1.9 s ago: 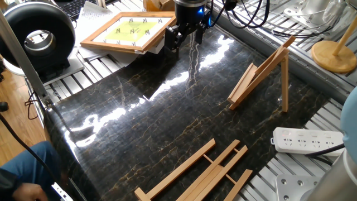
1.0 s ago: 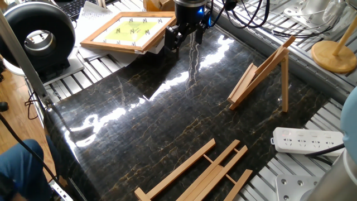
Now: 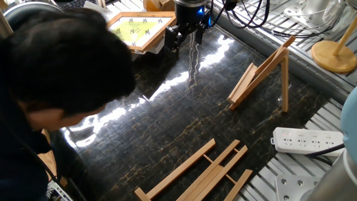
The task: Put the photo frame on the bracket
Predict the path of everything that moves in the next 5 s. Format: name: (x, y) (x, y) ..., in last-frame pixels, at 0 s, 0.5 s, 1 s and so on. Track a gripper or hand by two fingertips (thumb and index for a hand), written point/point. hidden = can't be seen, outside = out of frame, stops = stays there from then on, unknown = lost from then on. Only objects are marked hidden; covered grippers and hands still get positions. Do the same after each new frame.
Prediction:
gripper: (174, 55)/(195, 42) (174, 55)/(195, 42) (188, 47)/(188, 47) (191, 42)/(191, 42) (192, 34)/(192, 33) (177, 26)/(177, 25) (164, 14)/(164, 14) (163, 14)/(163, 14) (165, 11)/(165, 11) (168, 21)/(161, 15) (169, 25)/(154, 15)

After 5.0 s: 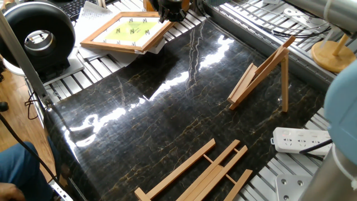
gripper: (169, 25)/(154, 15) (164, 26)/(149, 16) (163, 34)/(149, 23) (164, 40)/(150, 29) (167, 40)/(154, 29) (171, 39)/(158, 26) (170, 39)/(157, 26) (171, 39)/(158, 27) (170, 39)/(157, 27) (168, 40)/(156, 28) (166, 40)/(153, 28)

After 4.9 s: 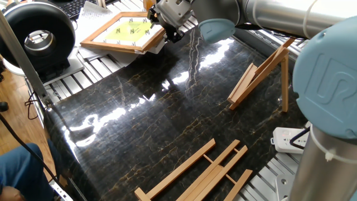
wooden photo frame: (132, 31) (132, 31) (132, 31) (132, 31) (132, 31) (132, 31) (131, 30) (130, 29) (128, 27) (126, 25) (125, 21)
gripper: (166, 40)/(153, 28) (164, 40)/(152, 29) (163, 40)/(152, 29) (162, 39)/(152, 29) (160, 37)/(151, 28) (158, 36)/(150, 26) (157, 35)/(150, 26) (156, 34)/(150, 27) (154, 29)/(152, 27) (154, 23)/(154, 23) (151, 11)/(151, 11)

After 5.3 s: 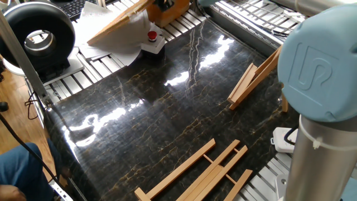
wooden photo frame: (124, 18) (125, 11) (128, 7) (137, 5) (145, 5) (159, 9) (170, 11) (172, 13) (165, 16) (160, 16) (152, 18)
gripper: (149, 1)/(149, 1) outside outside outside outside outside outside (185, 1)/(185, 1) outside outside (171, 0)/outside

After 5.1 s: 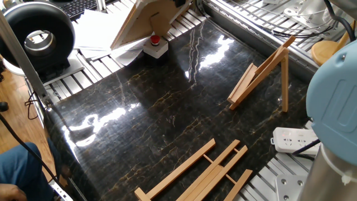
wooden photo frame: (151, 18) (157, 13) (166, 6) (177, 8) (188, 14) (200, 20) (217, 26) (230, 31) (234, 32) (230, 32) (214, 32)
switch box with red button: (156, 49) (156, 49) (157, 50) (162, 52) (167, 56) (169, 60) stops
human hand on the left: outside outside outside outside outside outside outside outside outside (96, 123)/(101, 117) (103, 126)/(106, 121)
human hand on the right: outside outside outside outside outside outside outside outside (38, 172)/(53, 176) (104, 139)/(129, 137) (224, 91)/(244, 101)
gripper: (170, 1)/(170, 0) outside outside outside outside outside outside outside outside outside outside

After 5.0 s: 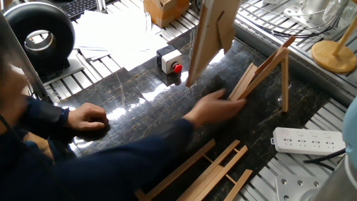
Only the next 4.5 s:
wooden photo frame: (214, 32) (214, 32) (214, 33) (216, 36) (218, 39) (219, 41) (220, 42) (220, 44) (222, 46) (224, 48)
small wooden tripod easel: (263, 75) (239, 78) (224, 80) stops
folded wooden easel: (198, 182) (198, 182) (197, 182) (193, 182) (189, 182) stops
human hand on the right: (224, 91)/(244, 101) (205, 95)/(223, 100) (181, 106)/(198, 107) (151, 127)/(166, 125) (120, 148)/(135, 144) (102, 160)/(116, 155) stops
gripper: outside outside outside outside outside outside outside (242, 0)/(242, 0) (245, 4)/(244, 4) (247, 7)/(246, 6)

